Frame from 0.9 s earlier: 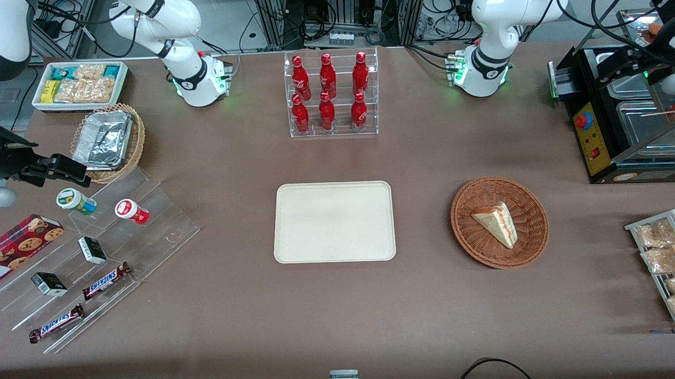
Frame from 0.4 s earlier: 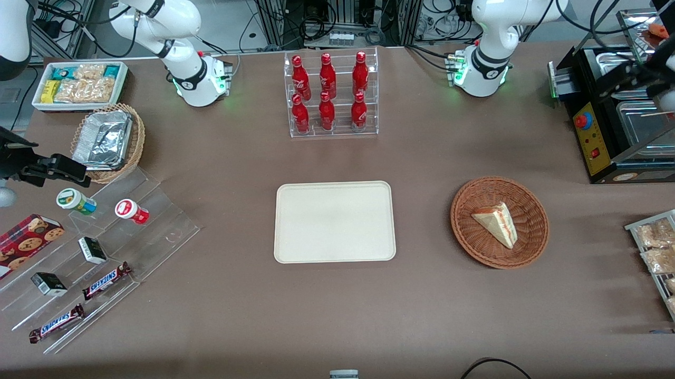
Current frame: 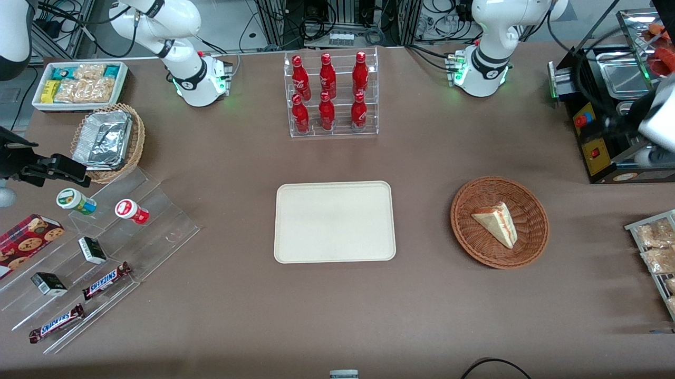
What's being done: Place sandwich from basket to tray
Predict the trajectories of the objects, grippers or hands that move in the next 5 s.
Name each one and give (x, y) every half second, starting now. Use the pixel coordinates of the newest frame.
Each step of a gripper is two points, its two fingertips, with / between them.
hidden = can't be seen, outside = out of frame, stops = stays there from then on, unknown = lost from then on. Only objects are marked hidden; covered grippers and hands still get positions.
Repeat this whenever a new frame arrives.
triangular sandwich: (498, 223) (498, 223) (498, 223) (498, 223) (498, 224) (499, 225) (500, 226) (456, 224) (410, 222) (364, 219) (347, 225)
gripper: (582, 139)/(627, 133) (541, 191)/(572, 175) (516, 210)/(539, 190) (500, 217)/(522, 198) (491, 220)/(511, 202) (489, 219)/(505, 204) (496, 218)/(501, 213) (493, 202)/(497, 199) (420, 186)/(425, 185) (362, 195)/(367, 195) (340, 210)/(345, 210)

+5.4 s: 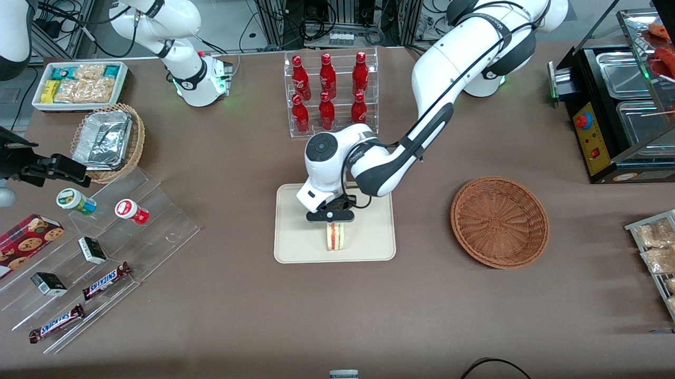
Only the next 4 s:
gripper: (334, 213)/(338, 213) (332, 212)/(336, 212) (326, 212)/(346, 211) (343, 213)/(375, 203) (410, 201)/(444, 182) (476, 186)/(515, 168) (568, 149)/(614, 140) (602, 119)/(648, 116) (593, 112)/(638, 111)

